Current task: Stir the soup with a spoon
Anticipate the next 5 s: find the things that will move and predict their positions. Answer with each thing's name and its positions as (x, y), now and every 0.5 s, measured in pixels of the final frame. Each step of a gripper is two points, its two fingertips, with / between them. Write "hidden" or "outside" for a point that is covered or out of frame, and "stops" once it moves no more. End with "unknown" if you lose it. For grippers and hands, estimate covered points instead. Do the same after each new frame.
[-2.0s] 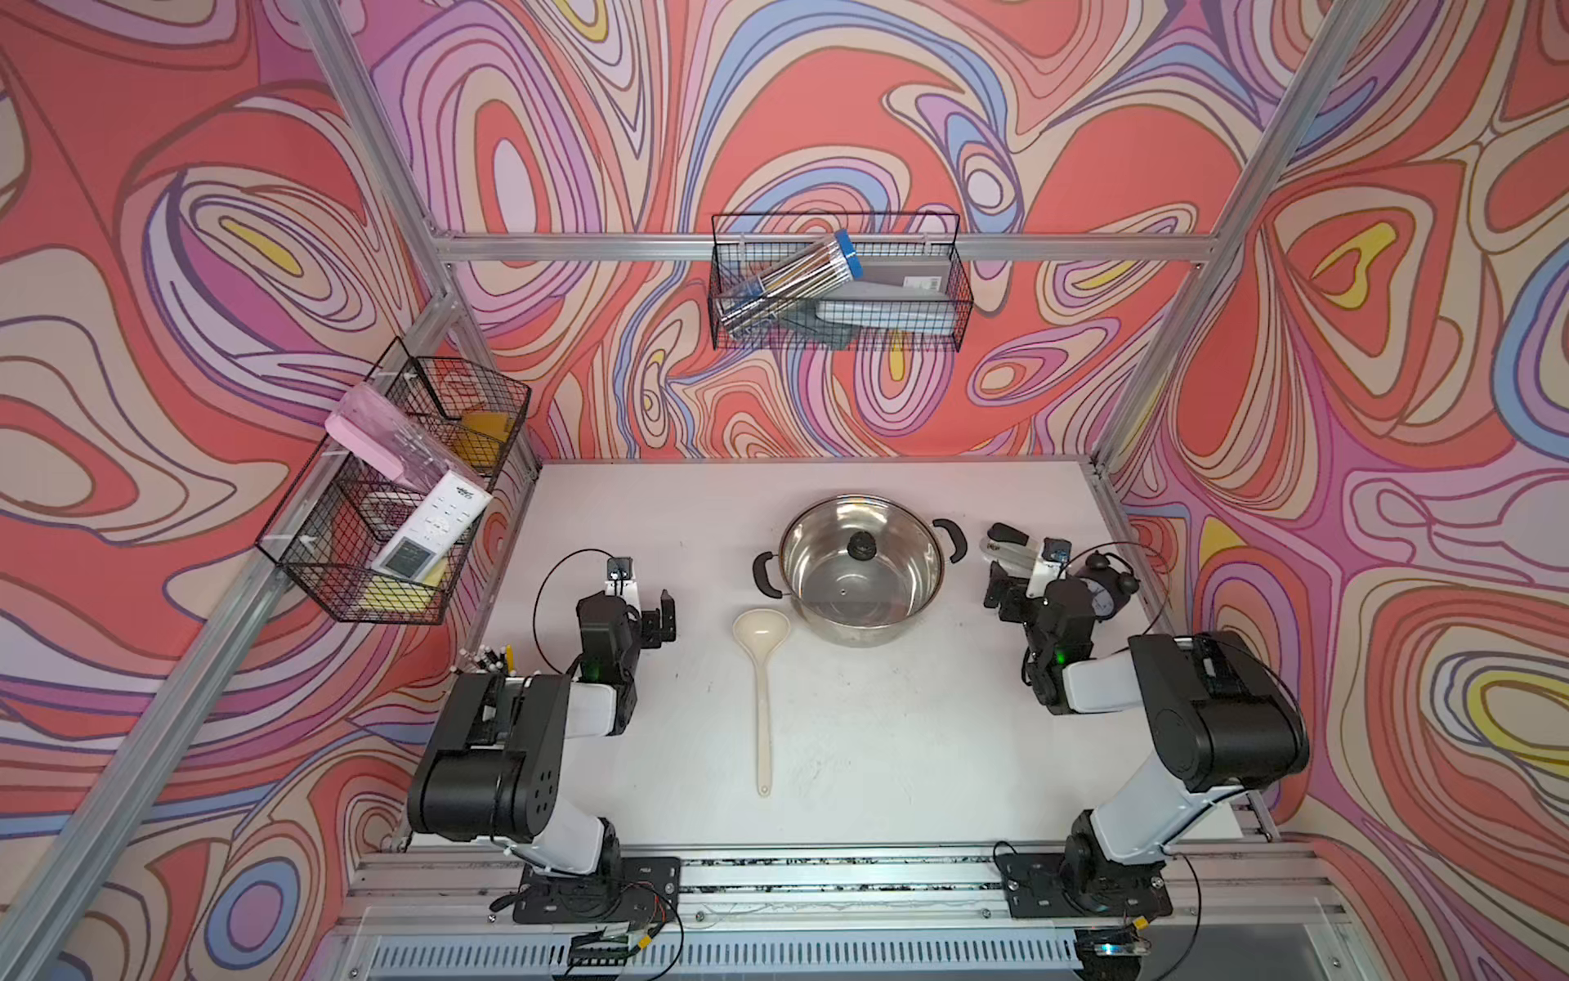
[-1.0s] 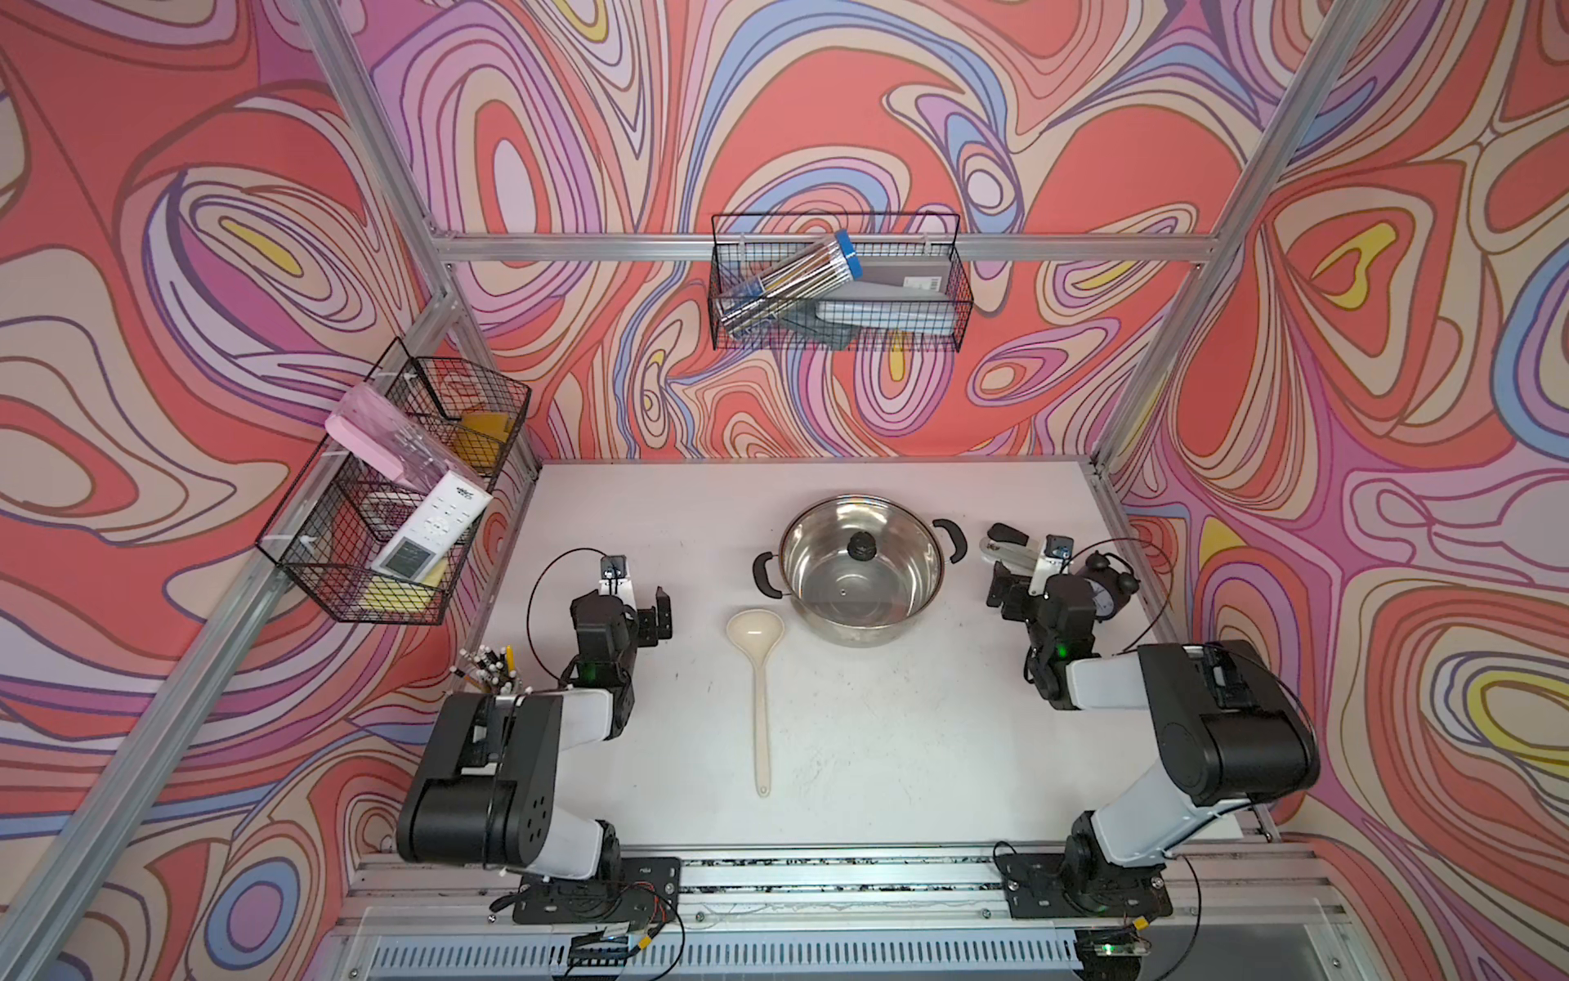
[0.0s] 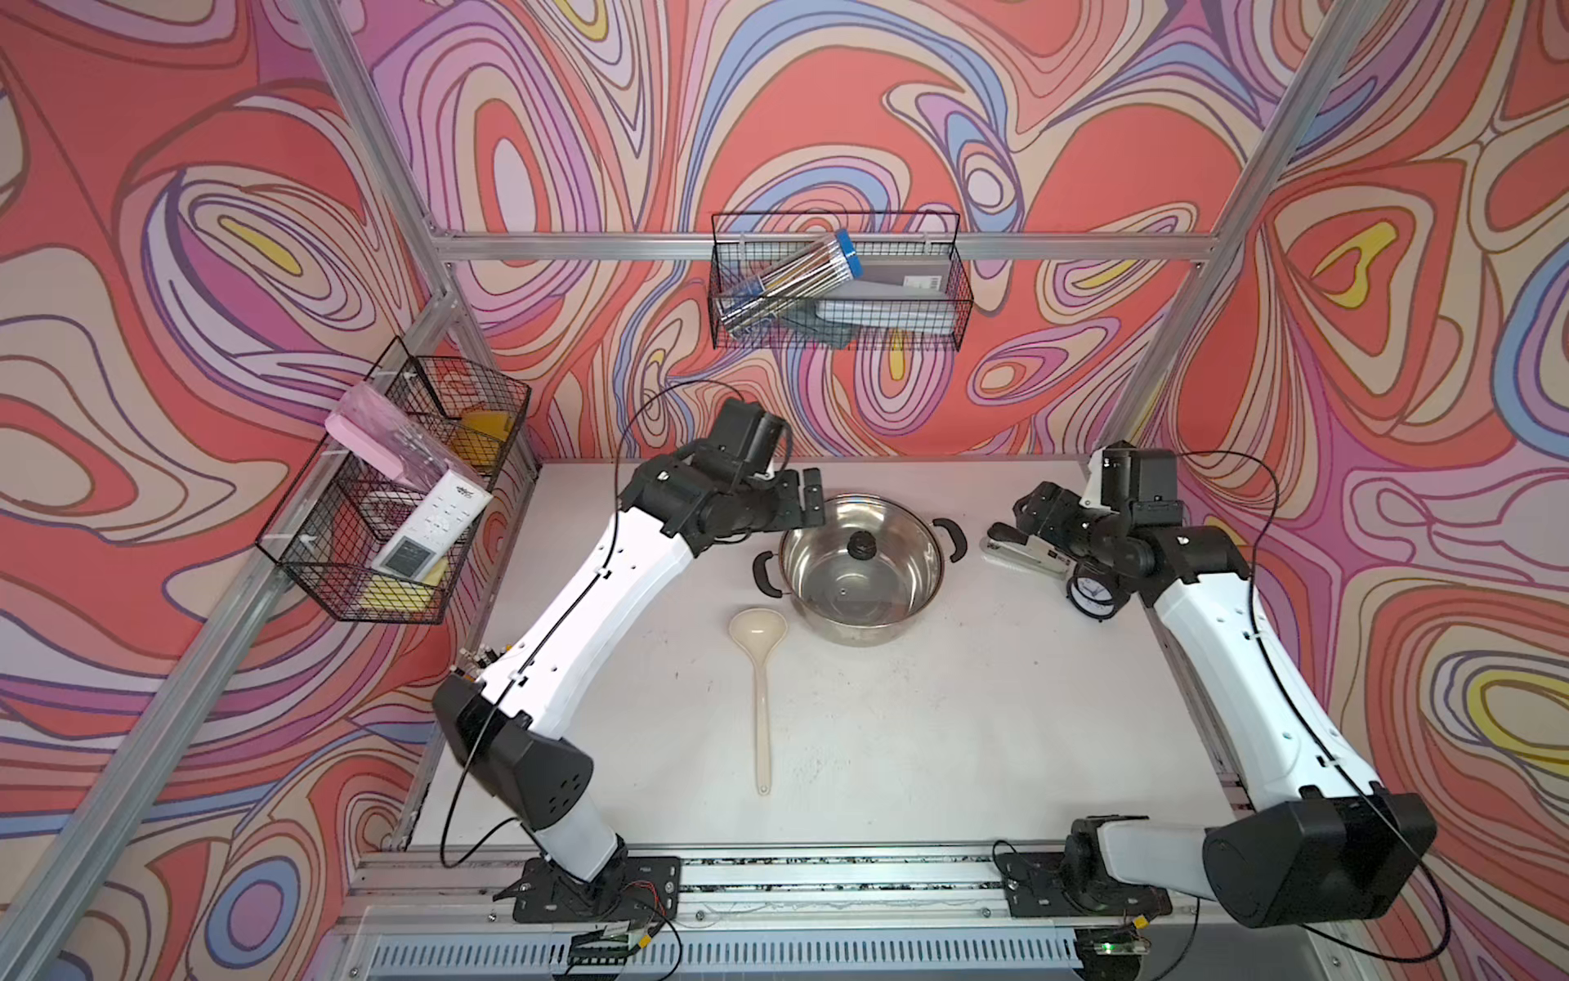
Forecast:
glass pot lid with black knob: (860, 557) (860, 557) (860, 557) (860, 557) (860, 557) (861, 554) (845, 531) (685, 518) (655, 562) (650, 579) (652, 583)
left gripper: (807, 520)/(814, 471) (841, 538)/(881, 542) (846, 542)/(885, 549) (848, 544)/(880, 549) (853, 544)/(873, 547) (854, 541)/(874, 544) (837, 517)/(857, 519) (675, 503)/(697, 506) (642, 547)/(665, 550) (634, 566)/(660, 567) (625, 577)/(668, 571)
right gripper: (1015, 508)/(1047, 486) (990, 528)/(1022, 499) (983, 535)/(1015, 505) (978, 537)/(1010, 508) (976, 537)/(1008, 508) (975, 538)/(1007, 507) (968, 527)/(1000, 497) (926, 511)/(954, 477) (871, 520)/(890, 485) (854, 525)/(868, 491) (843, 529)/(854, 493)

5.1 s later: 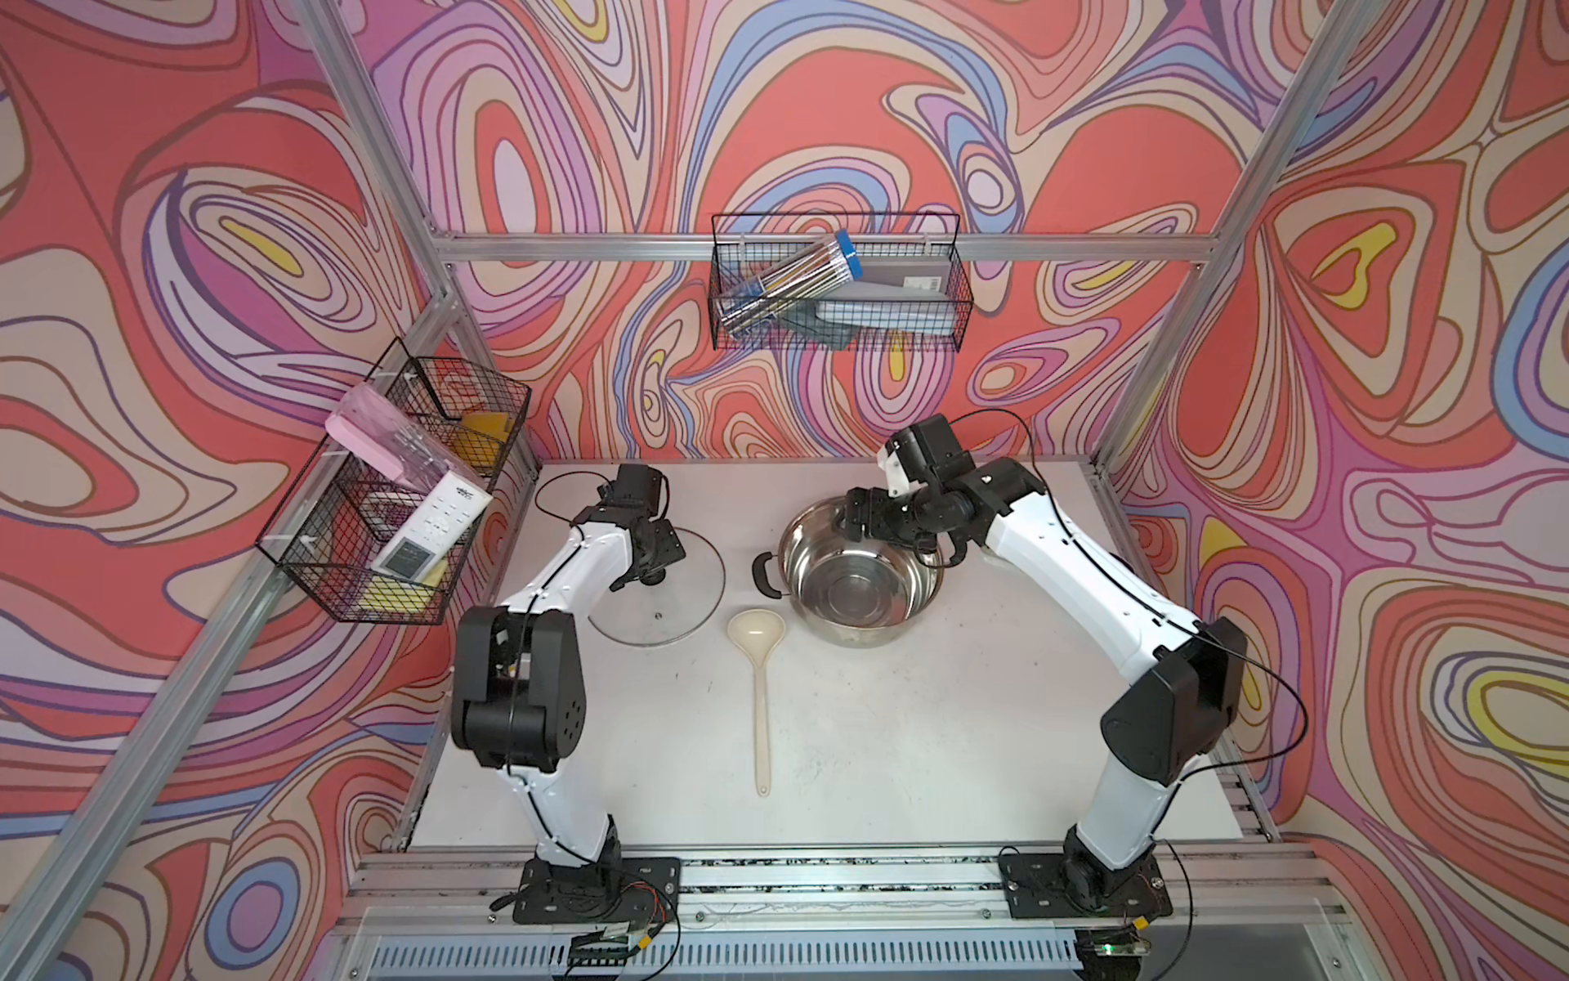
cream ladle spoon: (760, 694) (760, 694) (760, 694) (760, 694) (760, 695) (762, 702) (746, 668) (734, 596) (756, 510) (753, 461) (761, 461)
left gripper: (623, 579)/(669, 571) (711, 660)/(713, 620) (728, 725)/(759, 707) (741, 719)/(773, 712) (748, 719)/(776, 717) (752, 723)/(771, 722) (740, 693)/(755, 691) (733, 632)/(746, 625) (769, 546)/(780, 533) (770, 492)/(782, 478) (778, 491)/(790, 476)
right gripper: (841, 530)/(851, 493) (848, 564)/(865, 527) (855, 576)/(878, 544) (870, 571)/(895, 542) (871, 571)/(895, 542) (874, 571)/(899, 544) (865, 567)/(883, 535) (849, 560)/(862, 516) (826, 546)/(853, 508) (822, 535)/(845, 504) (809, 537)/(827, 509)

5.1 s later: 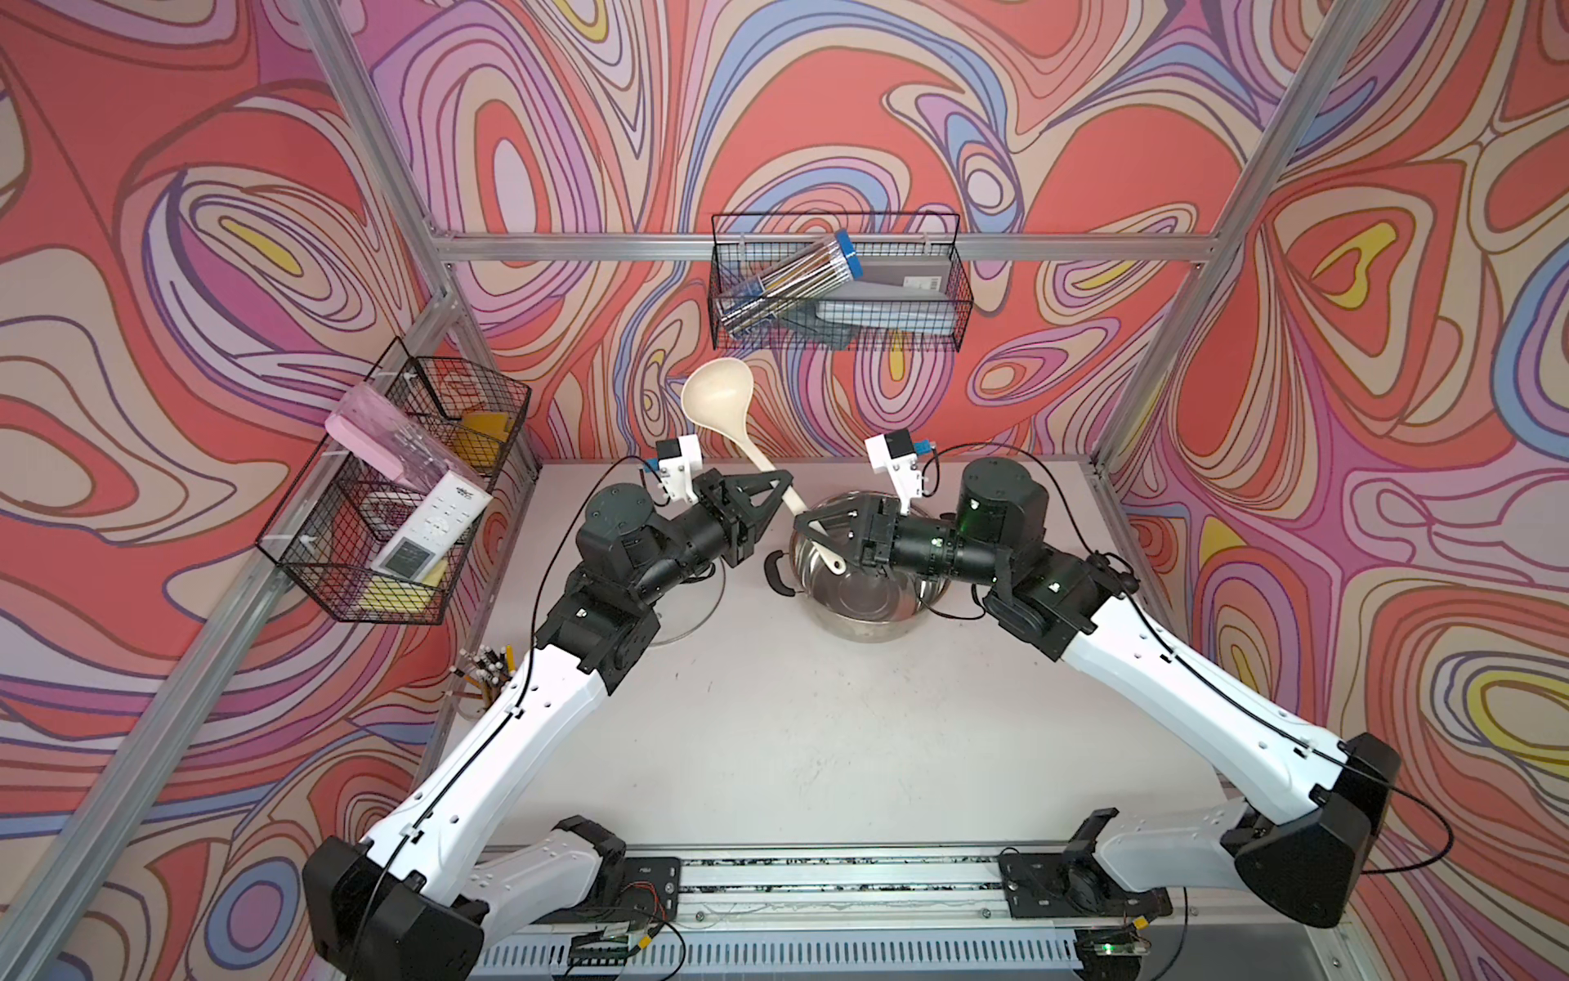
cream ladle spoon: (762, 461) (770, 470) (830, 514) (890, 559) (860, 552) (846, 554) (856, 585) (879, 598) (900, 583) (895, 553) (867, 574)
left gripper: (780, 490)/(792, 476) (777, 501)/(790, 481) (775, 541)/(779, 516) (772, 581)/(767, 552) (786, 586)/(781, 552) (770, 591)/(767, 554) (780, 591)/(776, 554) (784, 591)/(780, 554) (787, 596)/(784, 558) (794, 601)/(797, 563) (799, 607)/(810, 568)
right gripper: (807, 537)/(824, 510) (812, 539)/(824, 525) (852, 555)/(864, 545) (892, 571)/(905, 564) (867, 567)/(879, 559) (853, 567)/(865, 559) (866, 597)/(879, 590) (888, 610)/(901, 603) (905, 597)/(918, 589) (899, 568)/(911, 561) (876, 587)/(888, 580)

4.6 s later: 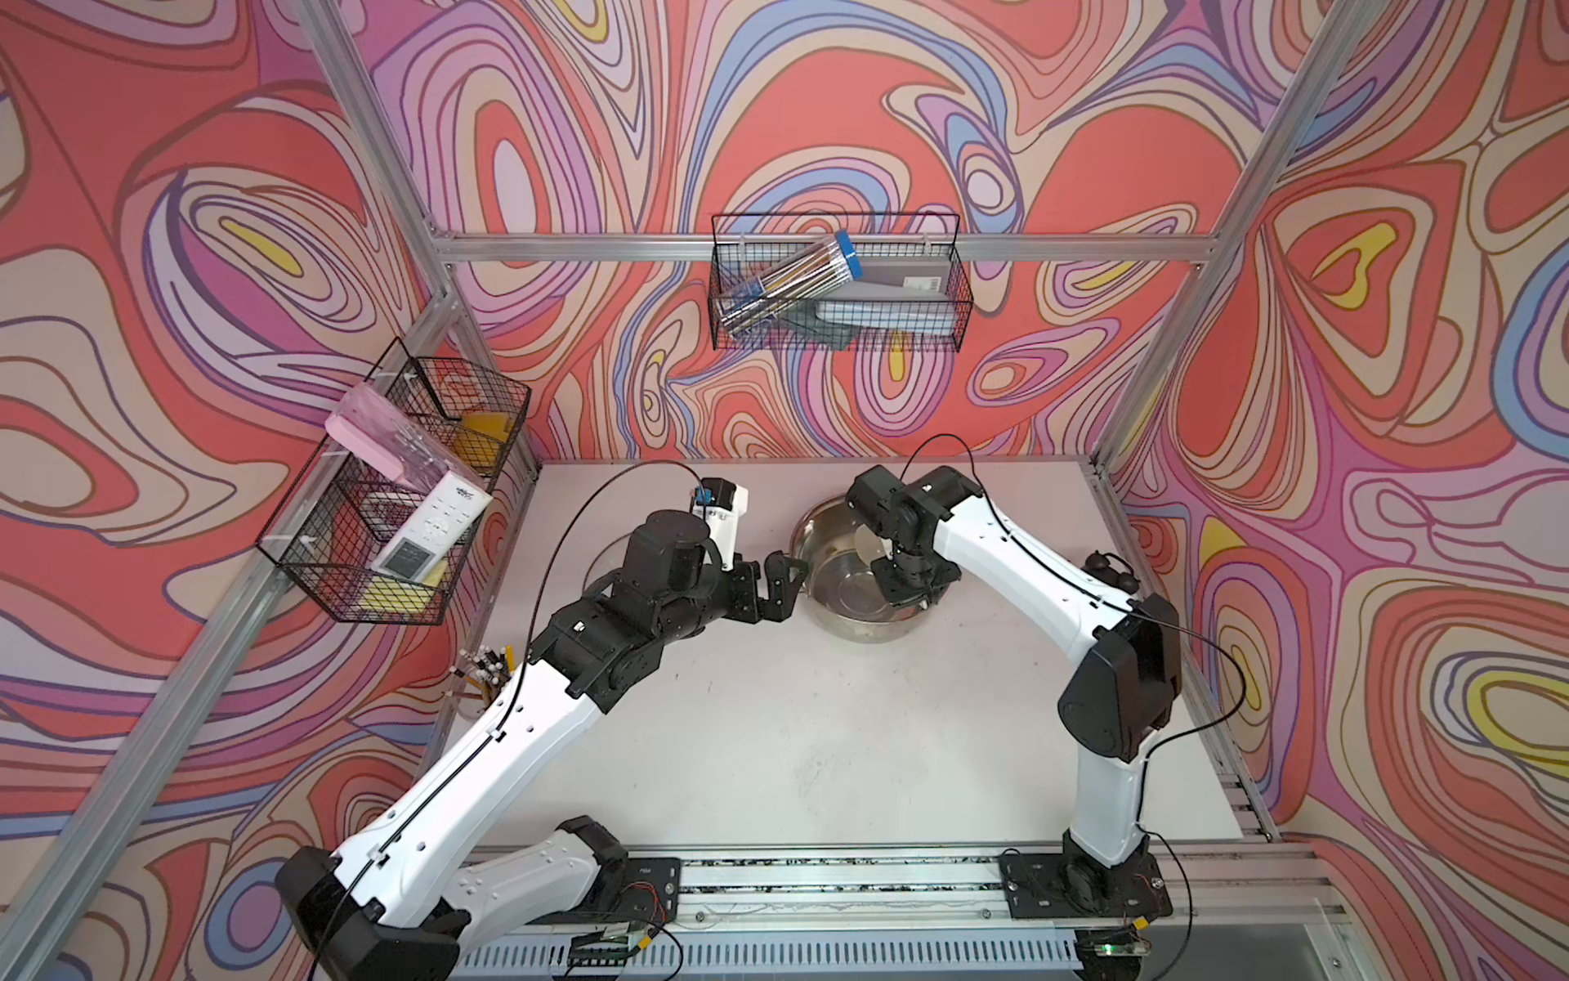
cream ladle spoon: (885, 547) (863, 581) (903, 573) (899, 551) (871, 566) (886, 585) (897, 562) (866, 559) (873, 581) (910, 579) (896, 549)
left gripper: (797, 601)/(802, 564) (799, 608)/(811, 569) (799, 607)/(817, 567) (799, 606)/(819, 567) (786, 577)/(820, 585) (777, 559)/(821, 596) (777, 559)/(821, 596) (780, 559)/(824, 596) (788, 563)/(832, 599) stops
right gripper: (890, 562)/(902, 554) (873, 594)/(885, 586) (910, 587)/(922, 579) (904, 566)/(916, 558) (880, 578)/(893, 570) (895, 597)/(907, 589) (903, 574)/(915, 567) (872, 571)/(885, 564) (881, 594)/(893, 587) (918, 594)/(930, 587) (904, 561)/(916, 554)

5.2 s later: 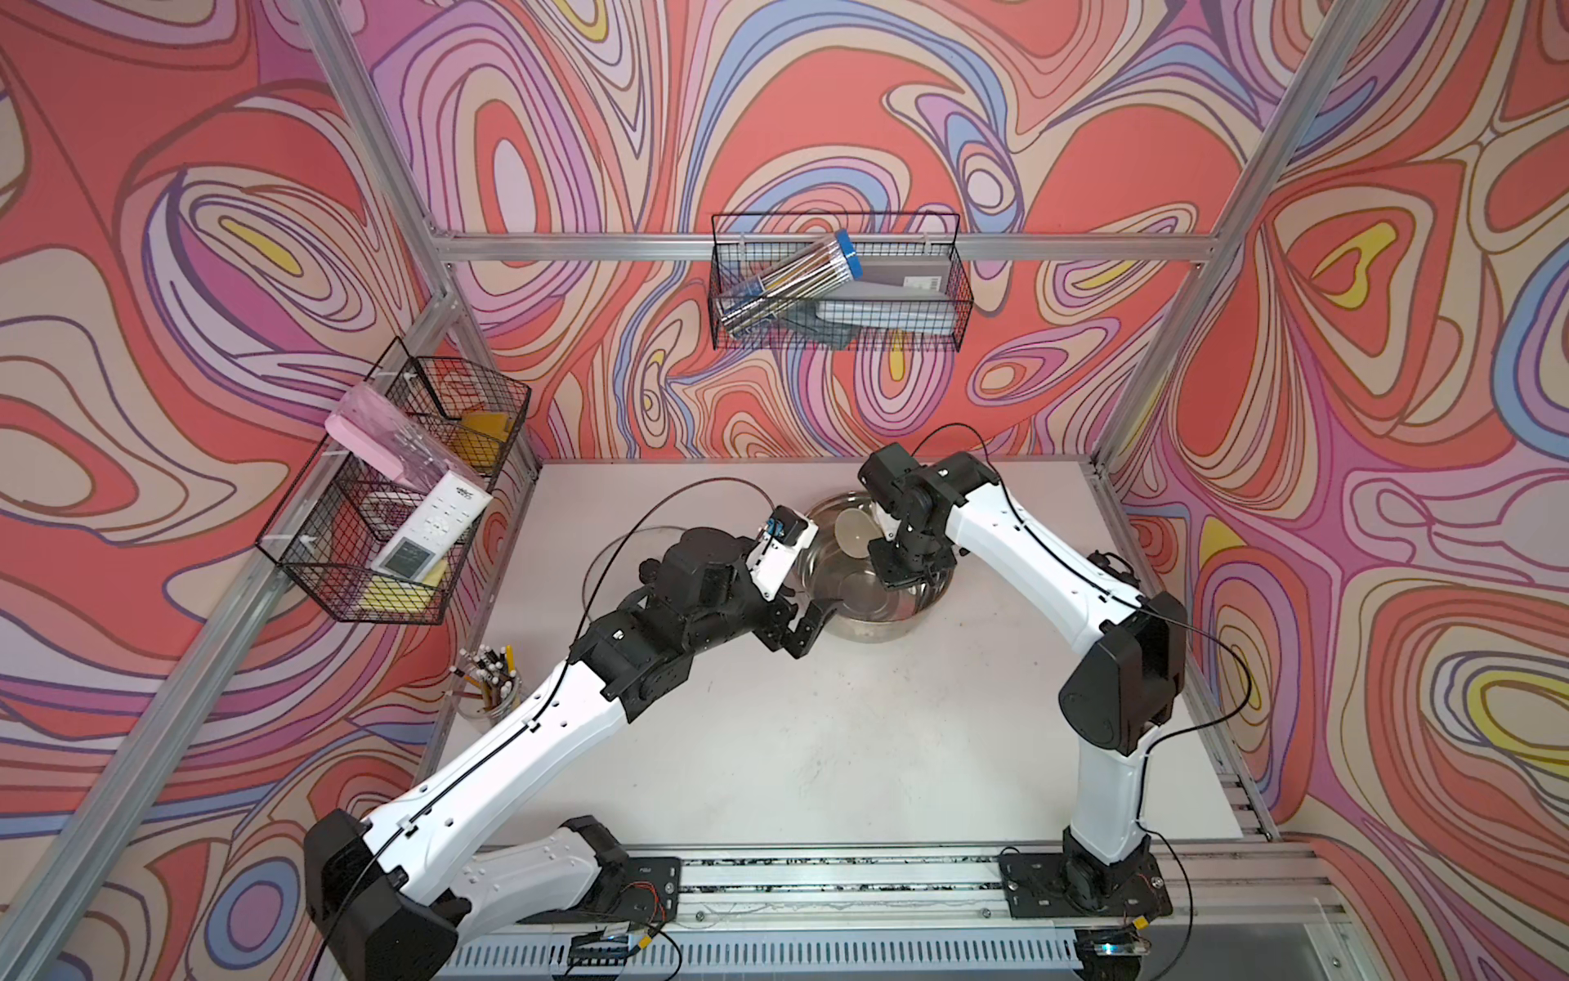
cream ladle spoon: (875, 542) (878, 579) (897, 561) (871, 555) (859, 580) (904, 588) (890, 546) (855, 564) (888, 592) (907, 559) (870, 537)
right gripper: (885, 552)/(897, 544) (890, 586)/(902, 579) (904, 570)/(916, 562) (880, 562)/(892, 554) (873, 585)/(885, 577) (911, 598)/(923, 590) (895, 555)/(908, 548) (870, 568)/(882, 561) (898, 595)/(911, 587) (913, 566)/(925, 558) (882, 542)/(895, 535)

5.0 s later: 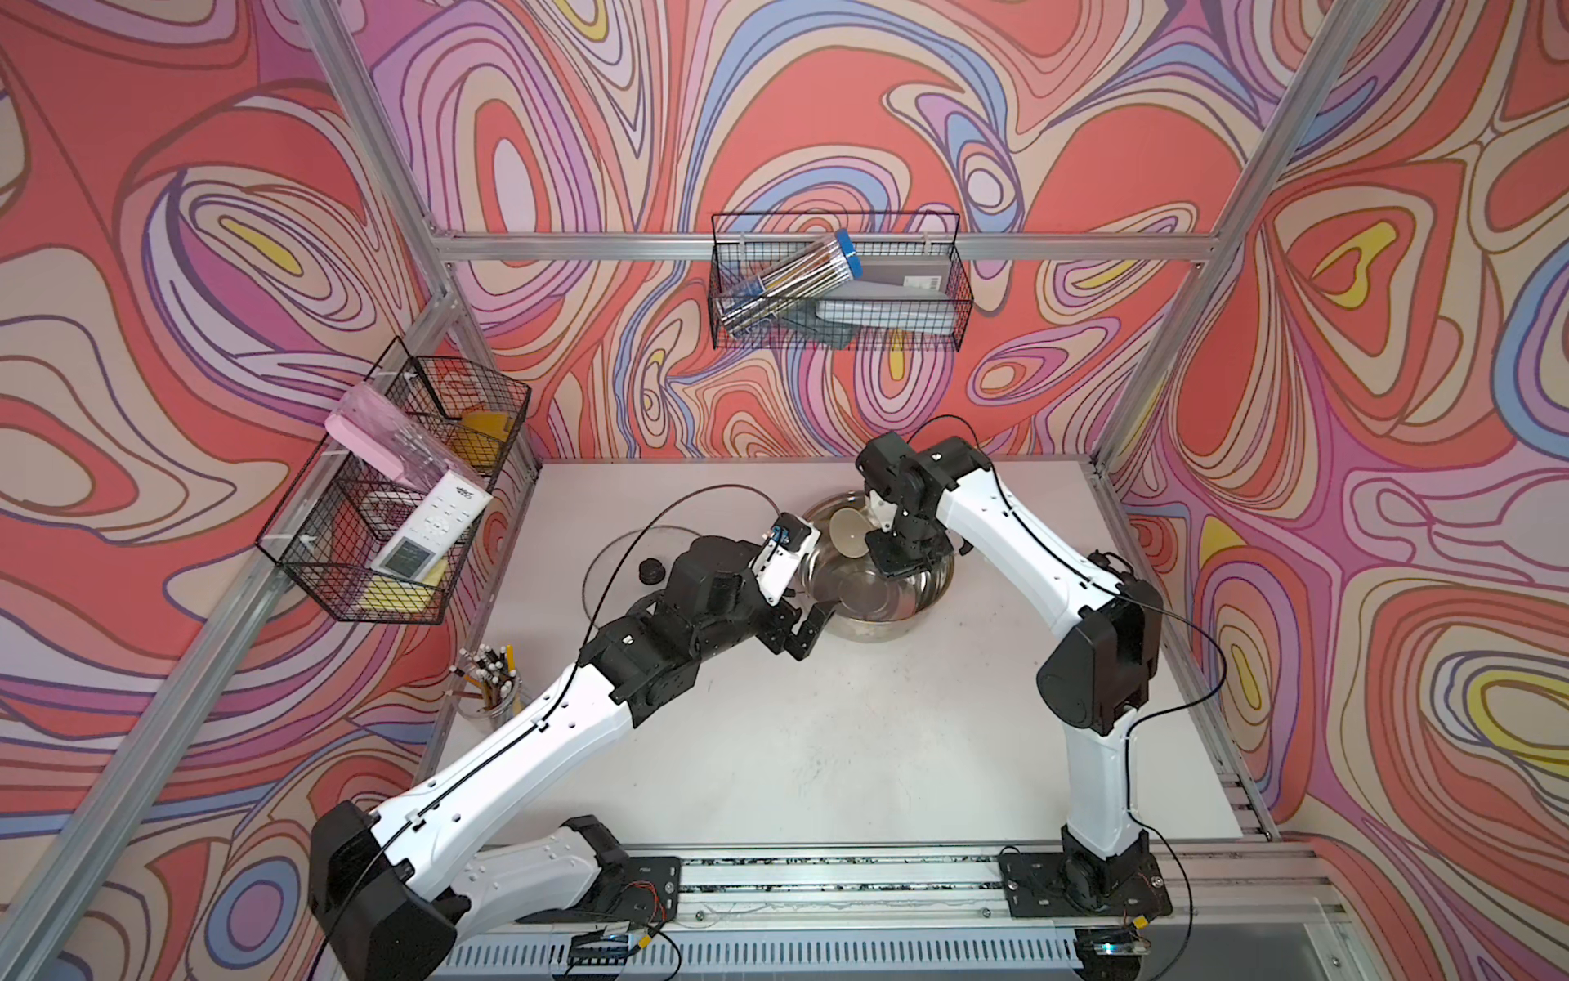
cream ladle spoon: (870, 535) (863, 576) (919, 579) (879, 553) (867, 571) (879, 572) (892, 540) (848, 569) (895, 574) (894, 569) (851, 554)
right gripper: (883, 540)/(895, 532) (880, 579)/(892, 571) (927, 584)/(939, 576) (890, 557)/(902, 550) (883, 576)/(895, 569) (892, 578)/(904, 570) (900, 547)/(912, 540) (858, 574)/(870, 567) (901, 581)/(914, 573) (900, 574)/(913, 567) (860, 557)/(873, 549)

